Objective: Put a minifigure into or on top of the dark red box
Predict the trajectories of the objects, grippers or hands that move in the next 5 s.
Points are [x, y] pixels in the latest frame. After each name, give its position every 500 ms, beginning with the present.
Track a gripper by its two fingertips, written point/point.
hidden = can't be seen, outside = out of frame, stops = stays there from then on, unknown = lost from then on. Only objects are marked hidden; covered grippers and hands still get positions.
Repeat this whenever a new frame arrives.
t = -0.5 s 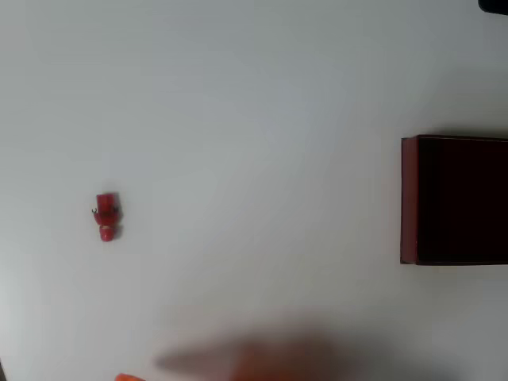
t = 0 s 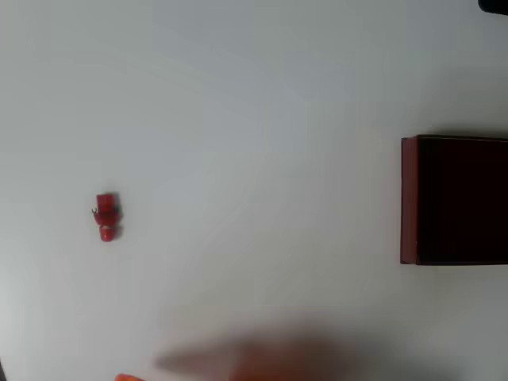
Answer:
gripper: [124, 379]/[124, 379] [111, 366]/[111, 366] [145, 346]/[158, 336] [140, 332]/[165, 331] [127, 300]/[153, 302] [107, 274]/[132, 276] [98, 257]/[124, 258] [92, 243]/[118, 243] [93, 227]/[118, 227] [87, 227]/[98, 226] [99, 237]/[107, 236]

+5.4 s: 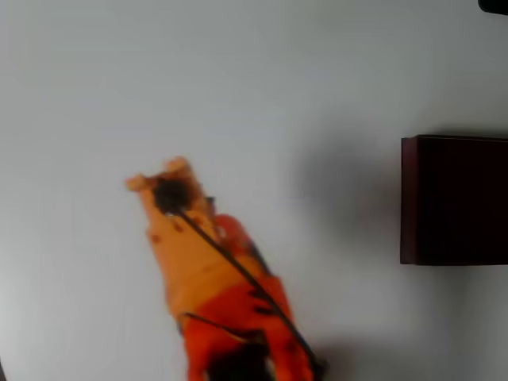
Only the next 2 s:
gripper: [200, 227]/[209, 223] [396, 229]/[406, 227] [466, 224]/[474, 222] [445, 221]/[460, 216] [282, 245]/[283, 244]

